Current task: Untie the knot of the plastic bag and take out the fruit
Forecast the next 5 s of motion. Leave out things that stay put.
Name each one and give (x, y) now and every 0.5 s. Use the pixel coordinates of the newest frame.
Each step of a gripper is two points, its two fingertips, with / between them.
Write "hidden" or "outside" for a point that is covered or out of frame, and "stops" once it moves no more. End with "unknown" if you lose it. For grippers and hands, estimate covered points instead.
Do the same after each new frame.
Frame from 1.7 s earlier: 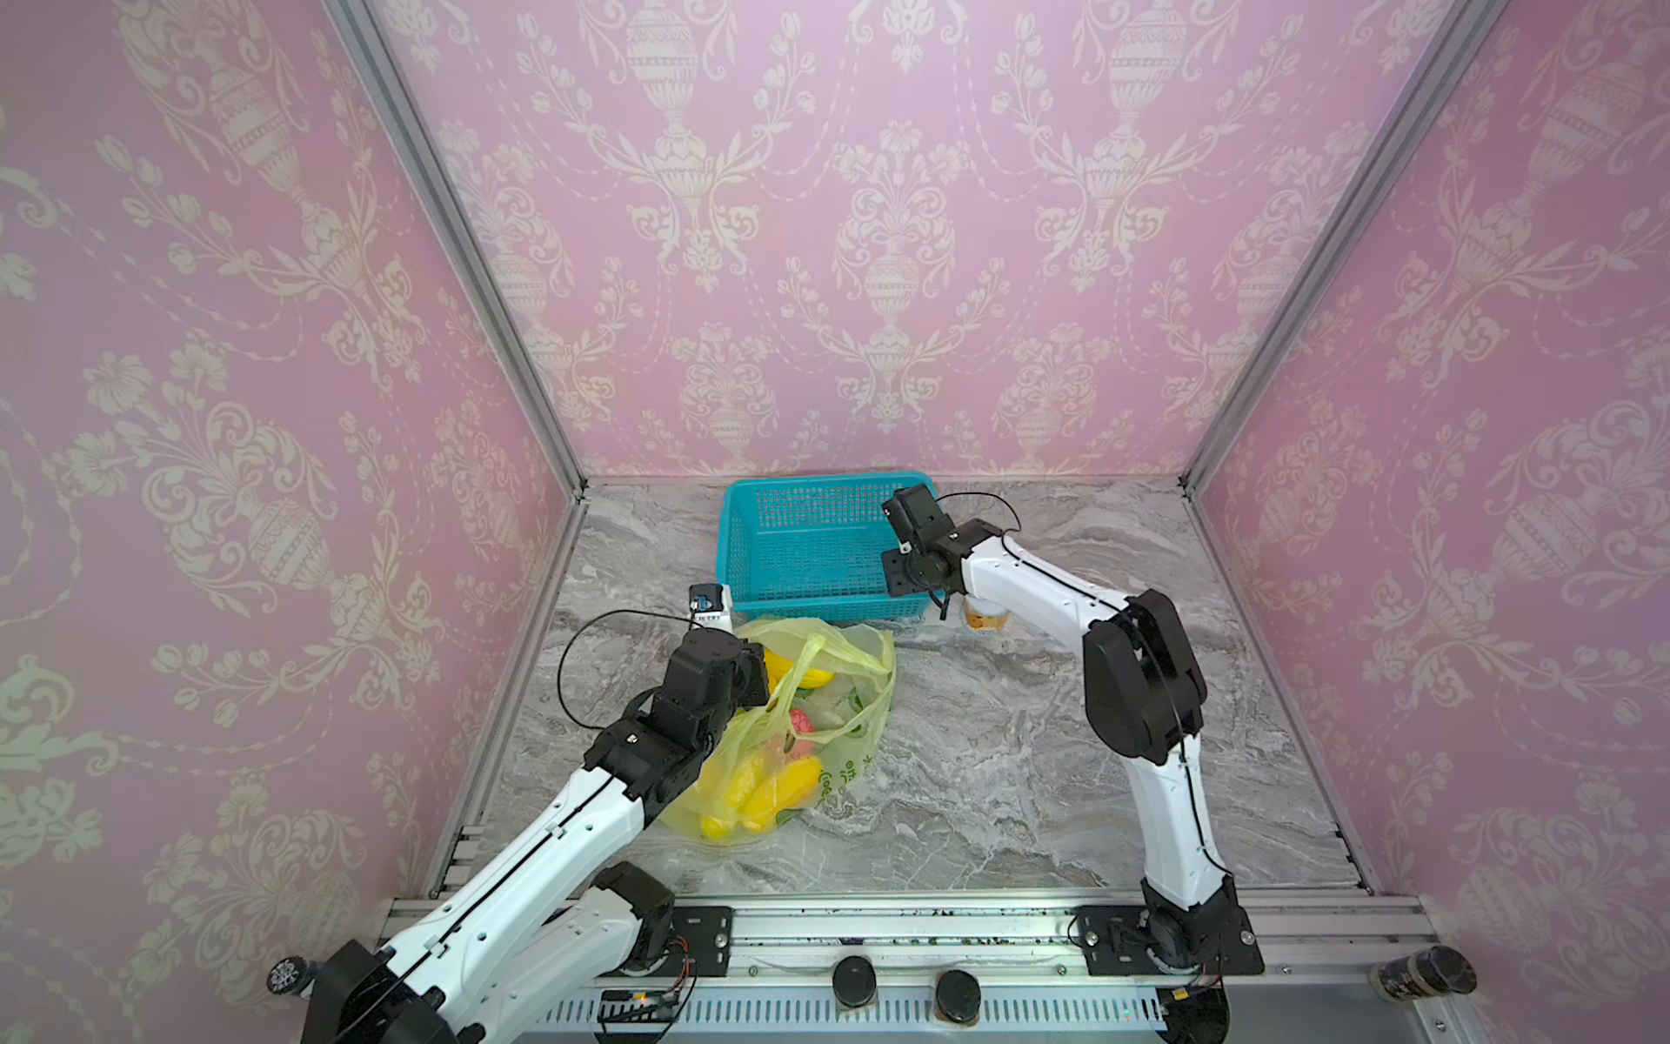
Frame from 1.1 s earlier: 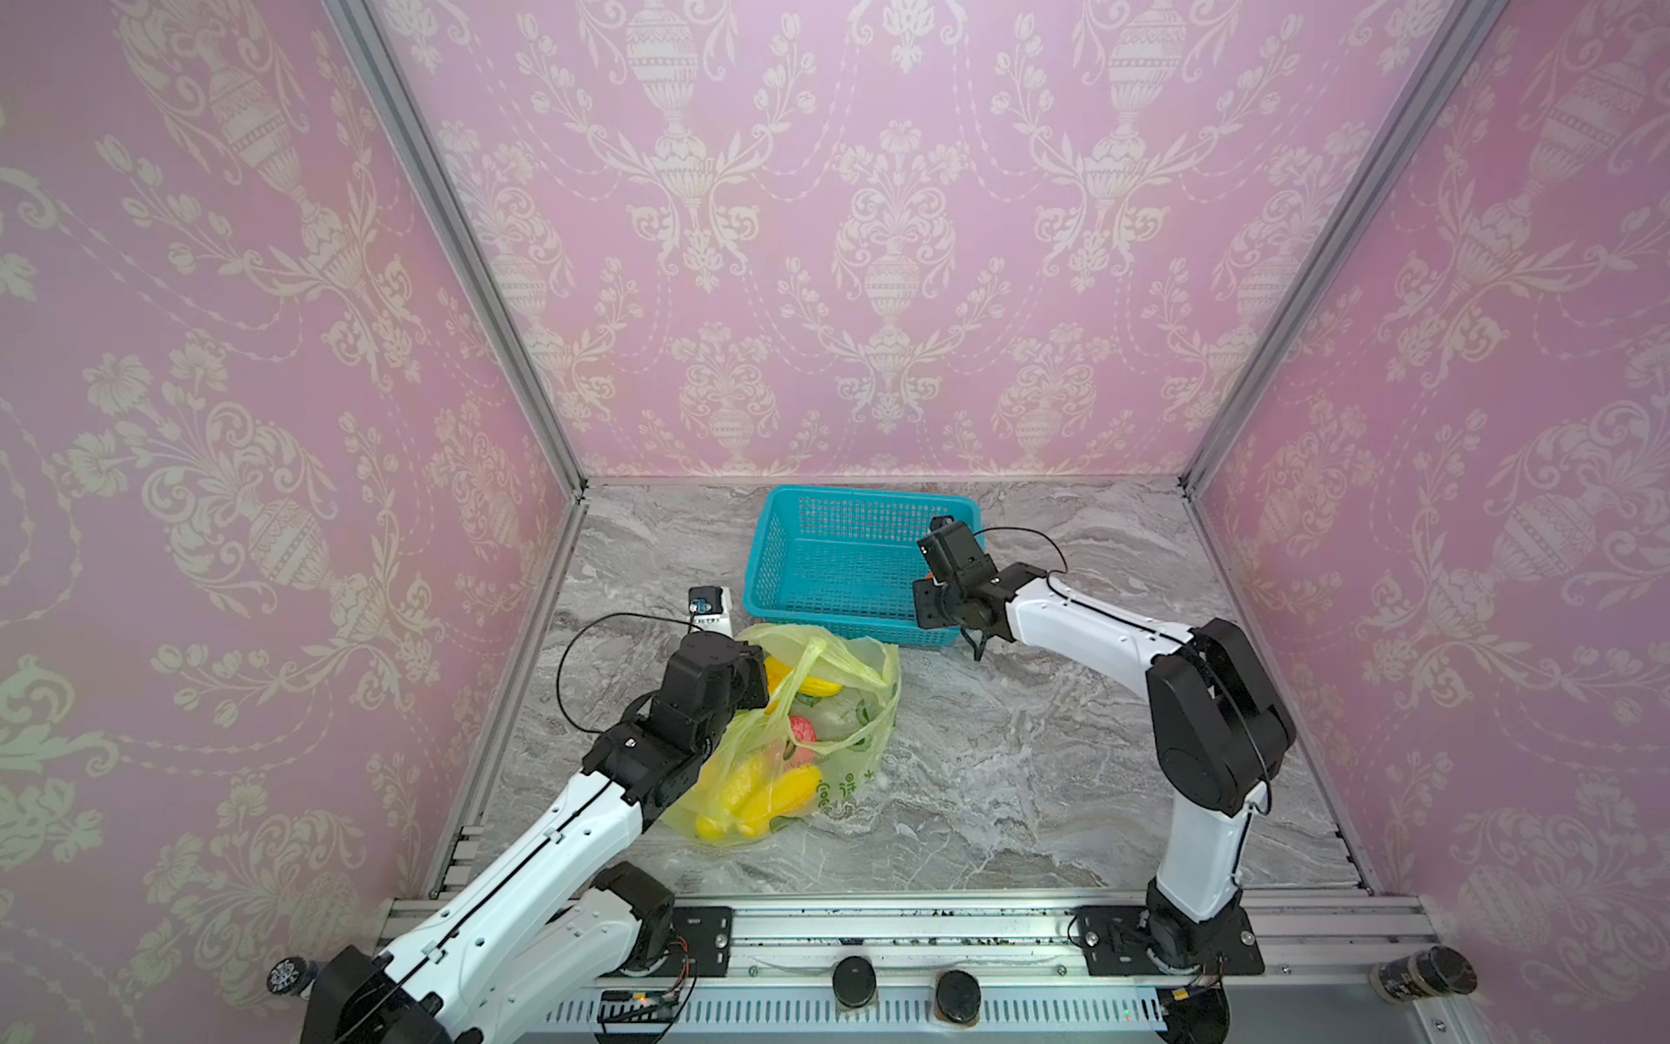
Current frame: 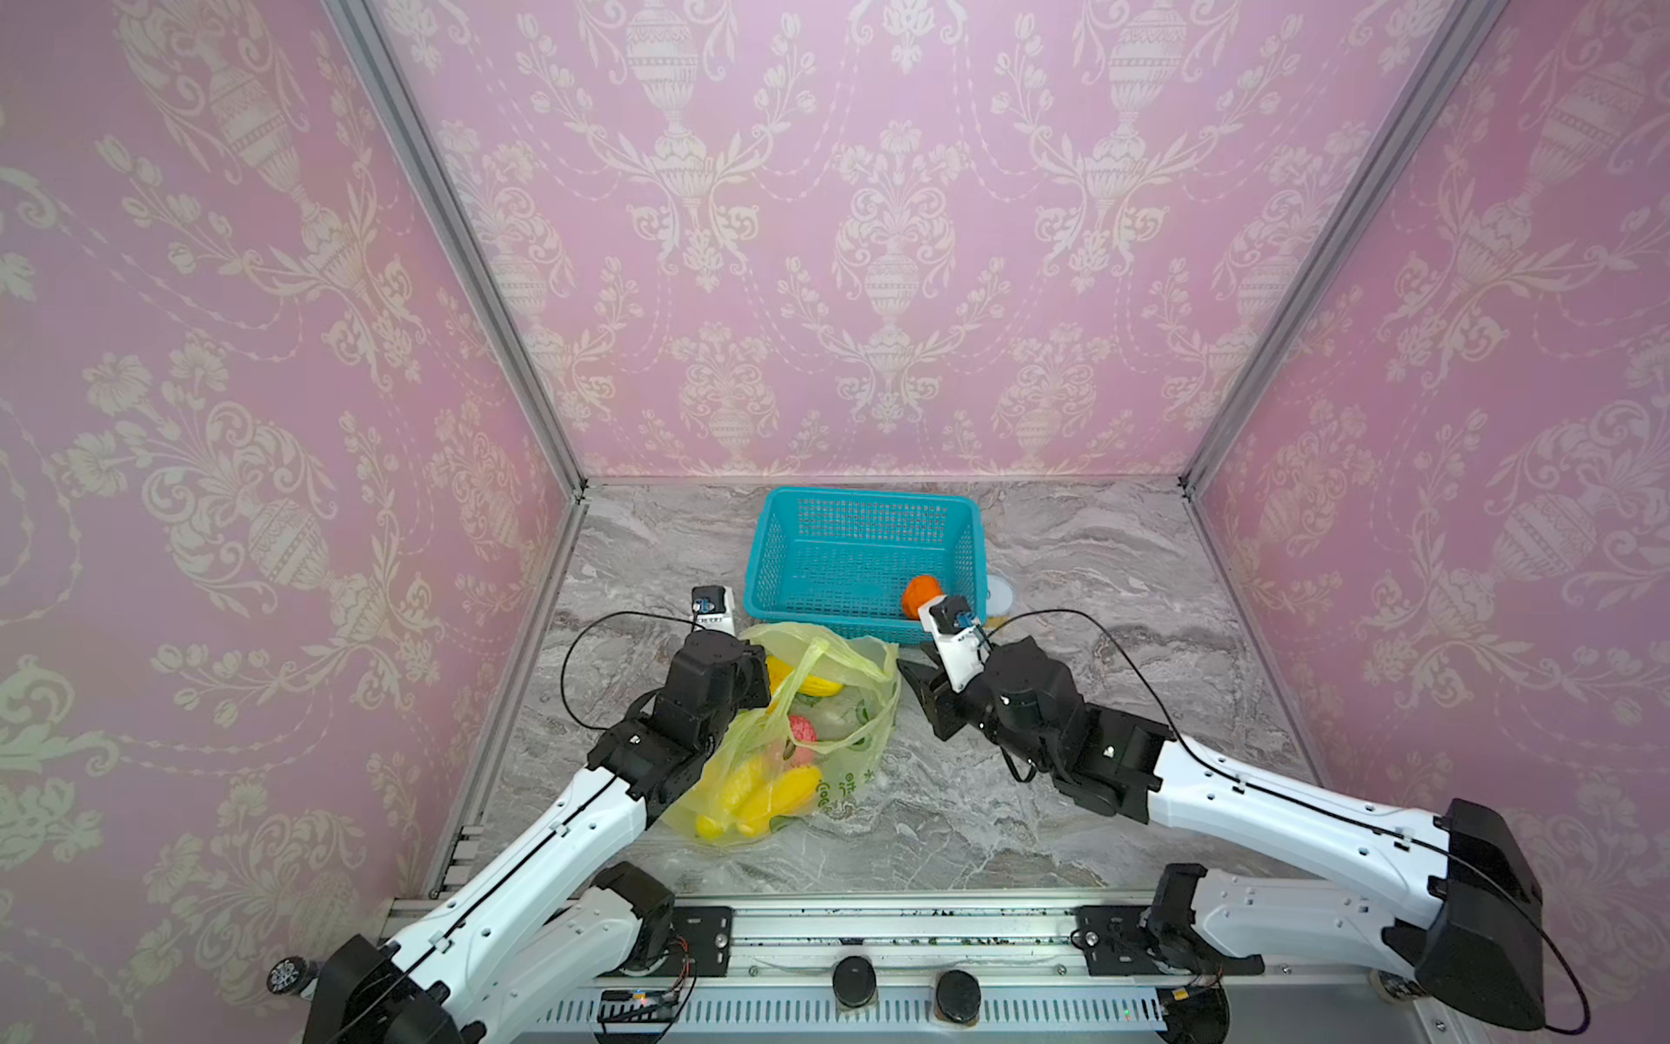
yellow-green plastic bag: (785, 728) (783, 728) (780, 729) (774, 735) (769, 746) (764, 754) (761, 749) (757, 749) (754, 749) (741, 730) (744, 704)
yellow mango: (804, 679) hidden hidden hidden (757, 714) (757, 717) (756, 711) (749, 715) (778, 710) (815, 686) (875, 635)
pink-red fruit: (798, 736) (797, 740) (793, 748) (770, 775) (759, 792) (760, 795) (762, 785) (759, 781) (762, 783) hidden (801, 731)
long yellow fruit: (780, 796) (780, 796) (778, 799) (766, 819) (758, 836) (754, 848) (757, 840) (757, 835) (757, 835) (757, 826) (751, 797)
robot's left gripper: (746, 644)/(748, 644) (746, 644)/(748, 644) (746, 644)/(748, 644) (746, 644)/(748, 644) (746, 643)/(747, 643) (749, 644)/(750, 644) (746, 643)/(748, 643) (741, 642)/(743, 642) (726, 644)/(728, 644) (699, 649)/(700, 649) (720, 549)/(722, 548)
robot's right gripper: (899, 661)/(921, 646) (829, 715)/(834, 708) (789, 722)/(803, 707) (764, 751)/(797, 712) (754, 776)/(791, 725) (776, 772)/(800, 739) (782, 728)/(814, 691) (792, 725)/(806, 706) (807, 736)/(819, 720) (812, 730)/(824, 713) (883, 653)/(899, 641)

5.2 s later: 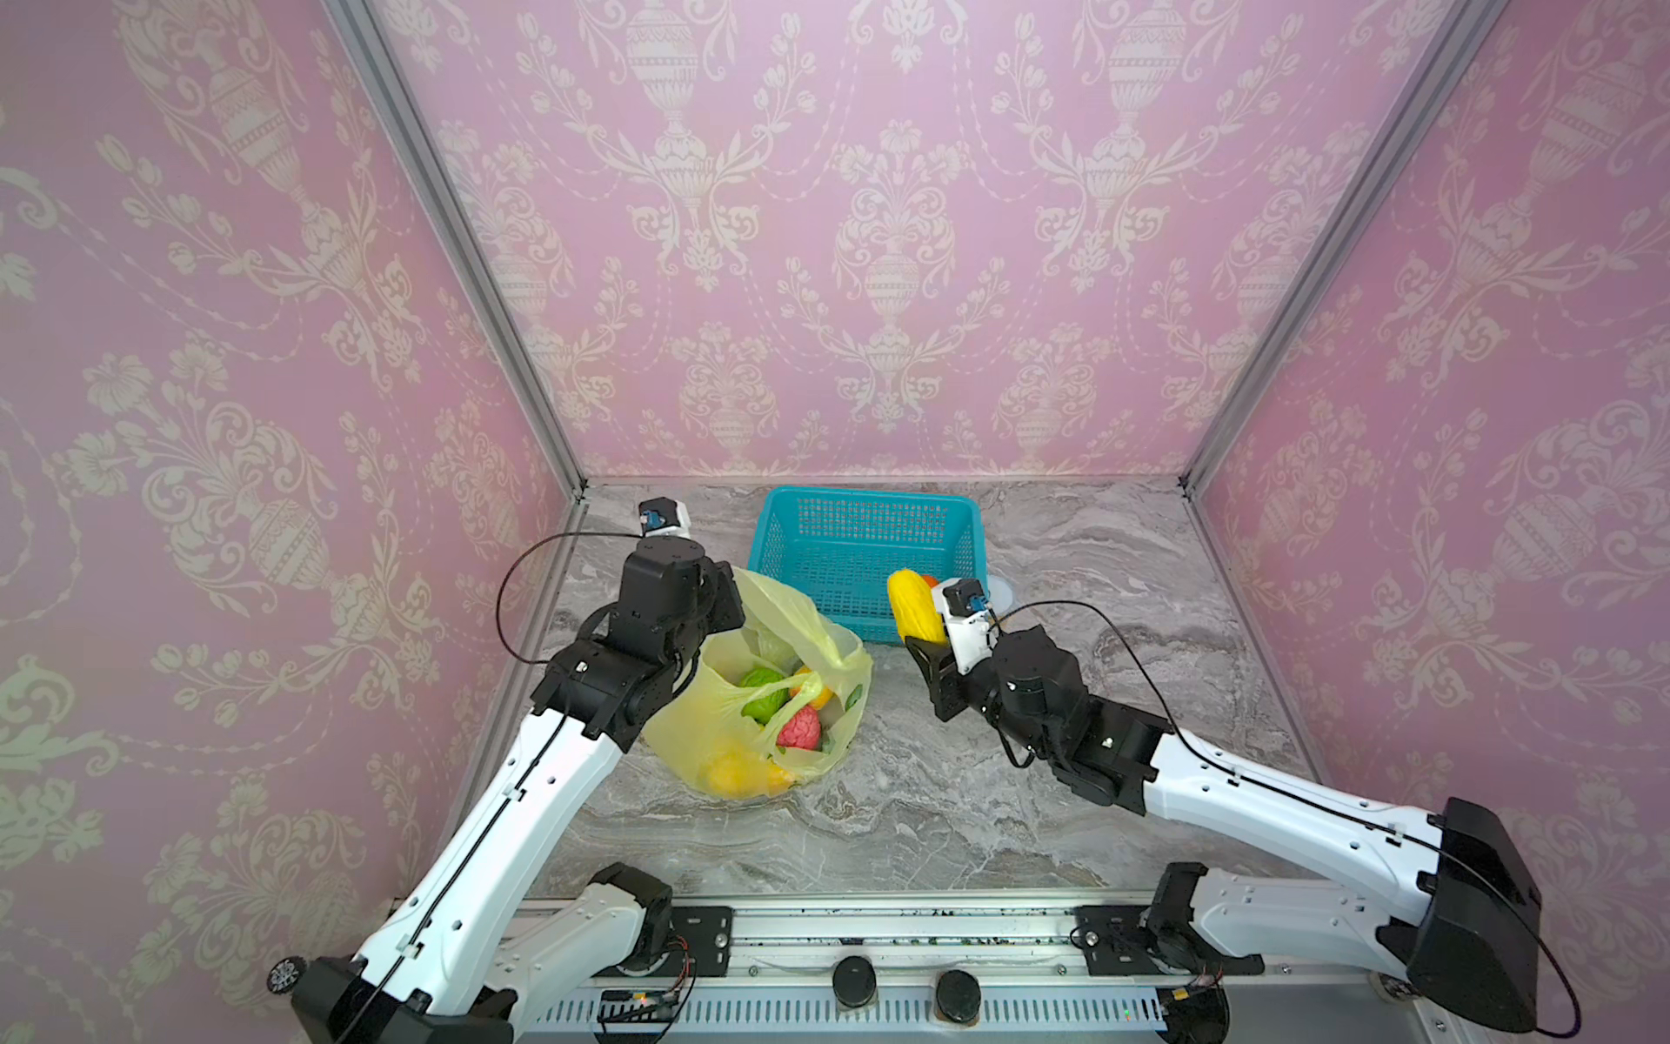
yellow mango: (916, 608) (911, 538) (890, 572) (885, 578) (865, 592) stops
robot's left gripper: (716, 575)/(718, 574) (748, 625)/(750, 625) stops
robot's right gripper: (907, 639)/(924, 630) (904, 563)/(920, 560) (889, 597)/(904, 594) (882, 596)/(915, 590) (946, 626)/(962, 621) (863, 723)/(868, 714) (824, 721)/(827, 717) (813, 704)/(814, 703) (795, 715)/(807, 703) (769, 740)/(808, 701) (769, 729)/(800, 701)

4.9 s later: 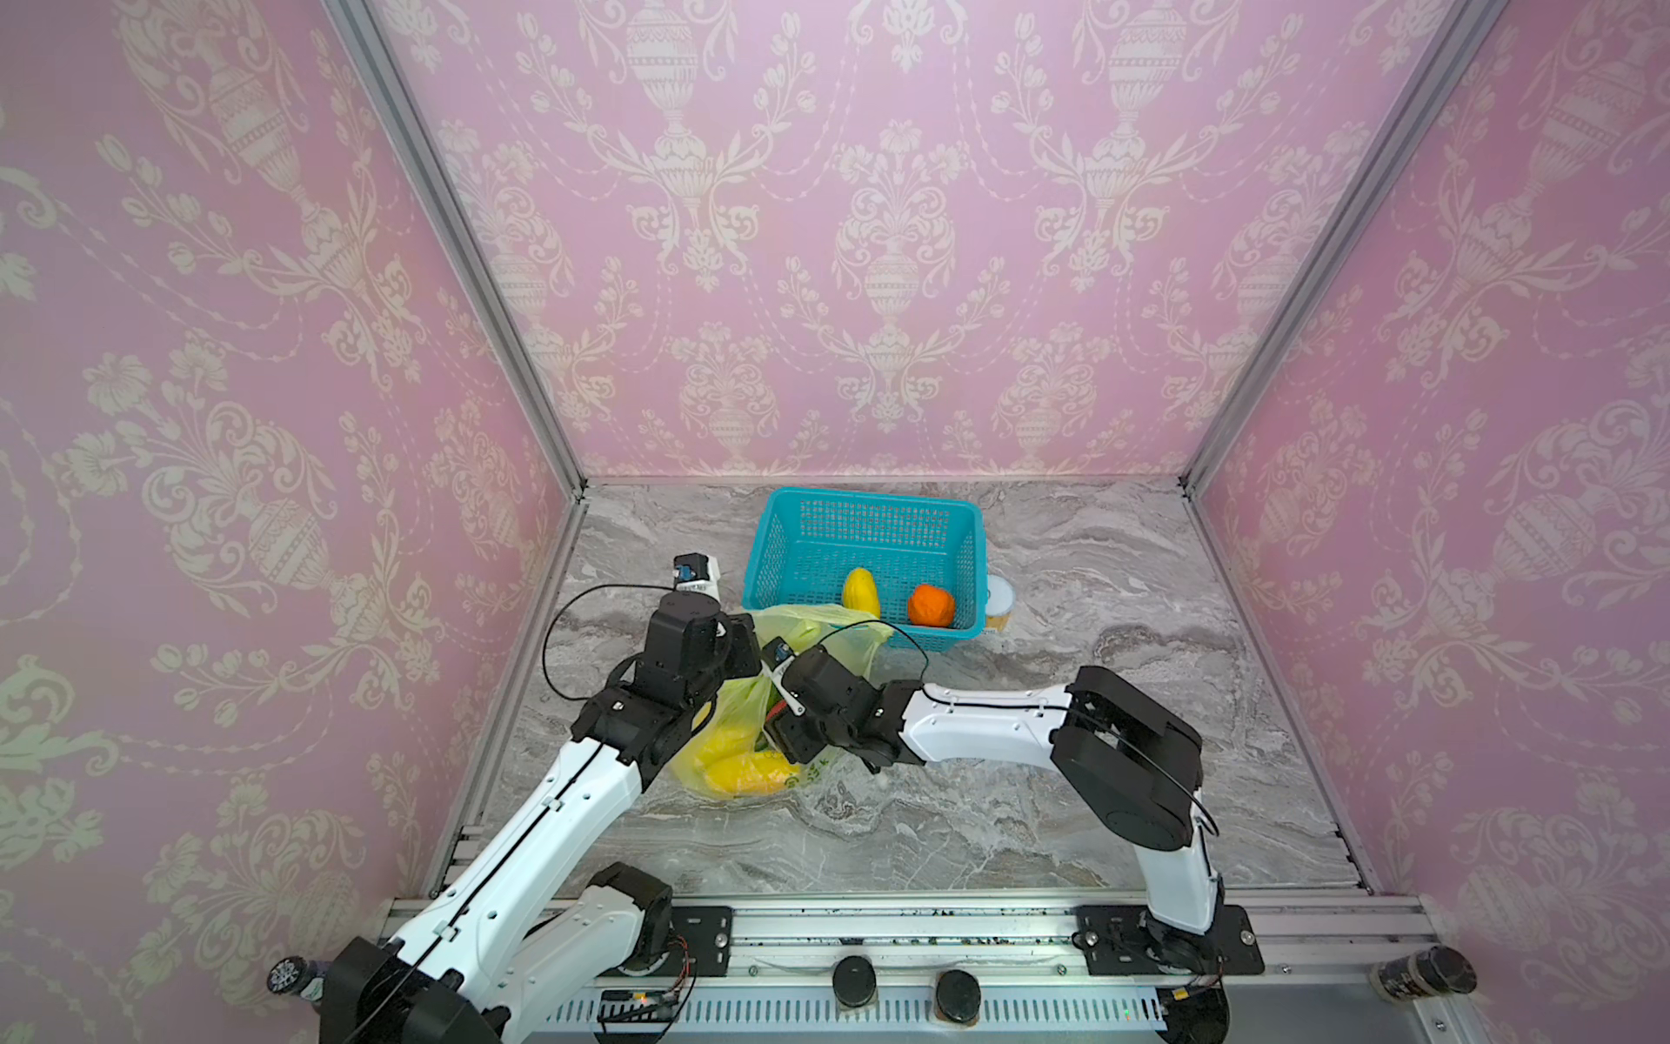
pink-red fruit: (785, 720) (791, 710) (853, 698) (923, 651) (965, 619) hidden hidden (923, 625) (899, 686) (843, 756) (852, 786)
robot's right gripper: (768, 729)/(800, 701) (778, 717)/(809, 689) (831, 708)/(863, 679) (940, 632)/(978, 617) (926, 593)/(963, 589) (886, 584)/(920, 580) (885, 600)/(919, 595) (939, 597)/(976, 592) (866, 711)/(892, 670) (801, 735)/(822, 703) (824, 778)/(855, 714)

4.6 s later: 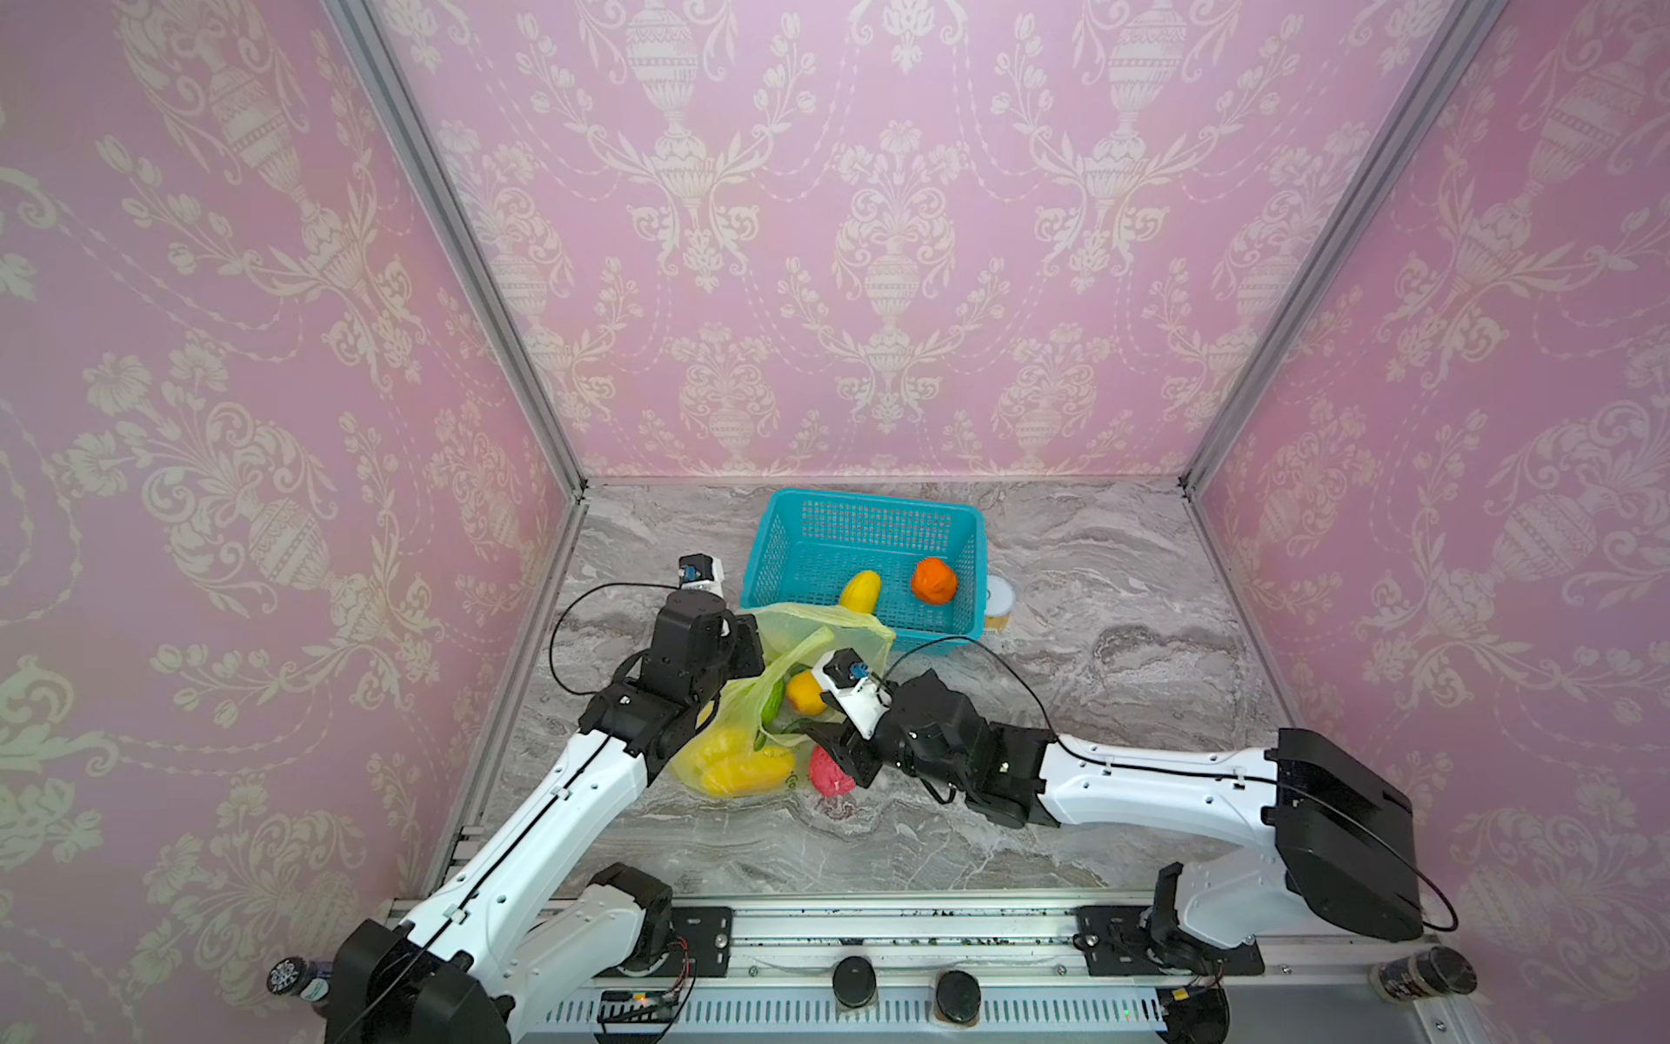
pink-red fruit: (832, 770) (857, 790) (881, 811) (912, 788) (968, 592) hidden (887, 608) stops
robot's right gripper: (802, 723)/(821, 698) (842, 800)/(871, 735) (866, 852)/(895, 790) (878, 833)/(898, 797) (948, 586)/(985, 574) (873, 550)/(904, 545) (871, 574)/(925, 564) (871, 657)/(917, 617) (759, 733)/(805, 687) (754, 719)/(755, 718) (720, 884)/(729, 841)

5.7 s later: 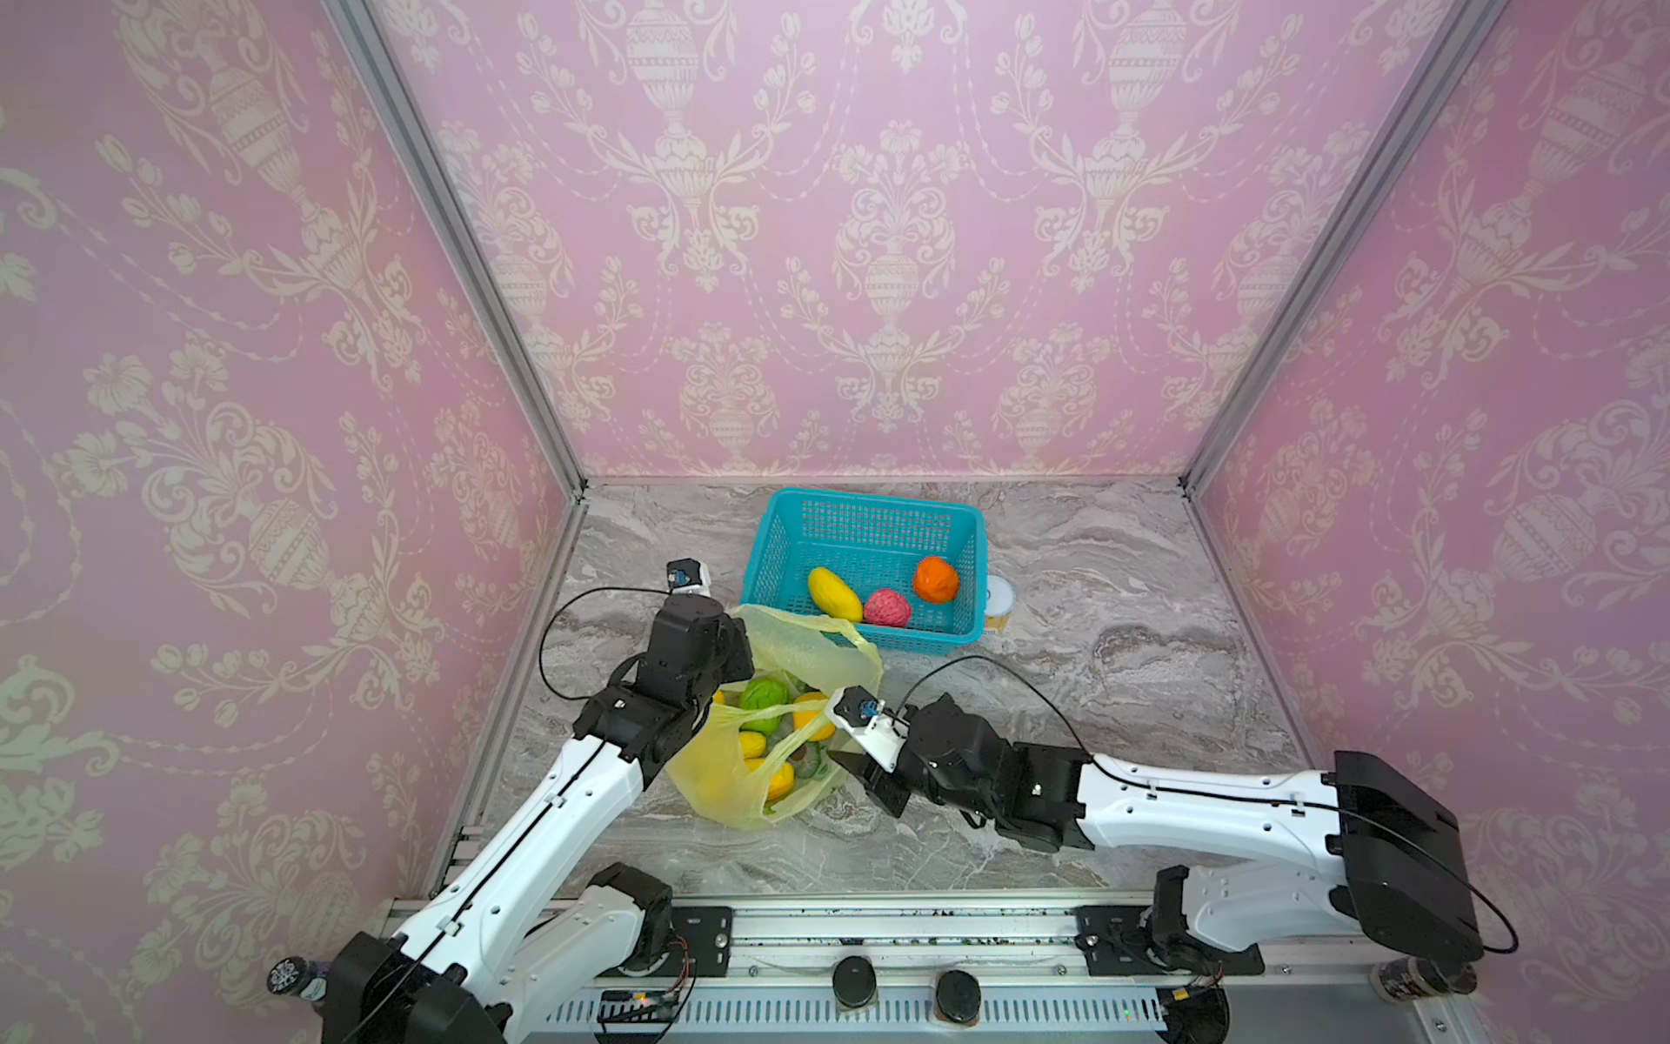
yellow-green plastic bag: (772, 713) (770, 711) (772, 704) (767, 697) (747, 677) (731, 662) (732, 668) stops
round yellow peach: (814, 715) (811, 723) hidden hidden hidden (782, 677) (791, 709) (799, 740) hidden hidden hidden
long yellow fruit: (757, 788) (754, 784) (743, 777) (741, 770) (743, 754) (743, 743) (737, 749) stops
robot's left gripper: (727, 628)/(729, 628) (727, 626)/(729, 626) (730, 626)/(732, 626) (730, 626)/(732, 626) (715, 532)/(717, 532) (696, 533)/(698, 532) (715, 547)/(717, 547) (716, 547)/(718, 547) (716, 547)/(718, 547) (722, 550)/(724, 550) (731, 553)/(733, 554)
robot's right gripper: (829, 755)/(842, 729) (783, 720)/(806, 693) (785, 729)/(832, 684) (799, 710)/(824, 689) (768, 669)/(795, 647) (772, 690)/(797, 667) (735, 682)/(760, 657) (760, 787)/(780, 750) (903, 623)/(934, 606) (875, 555)/(904, 549) (874, 587)/(913, 577)

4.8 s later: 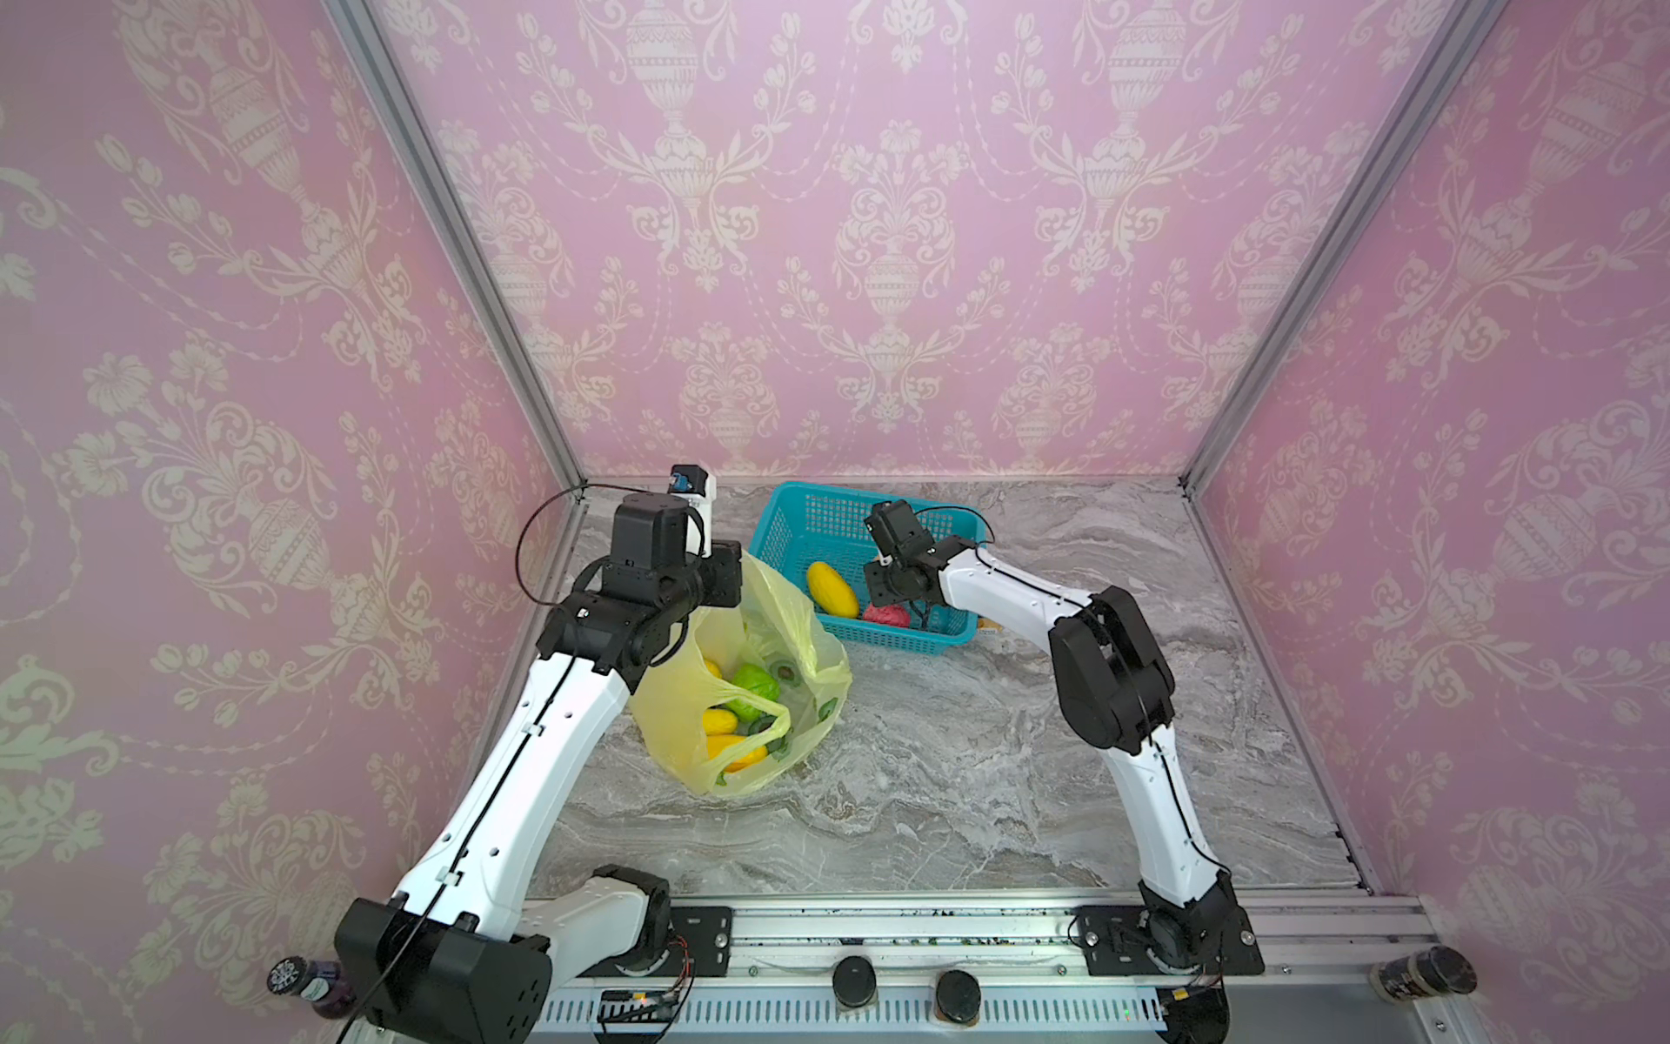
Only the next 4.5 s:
robot's right gripper: (875, 583)/(901, 575) (897, 574)/(945, 563) (881, 687)/(913, 654) (807, 749)/(813, 736) (738, 700)/(746, 692) (723, 702)/(760, 671) (737, 703)/(757, 687) (776, 683)/(789, 672) (785, 702)/(803, 686) (740, 734)/(767, 704)

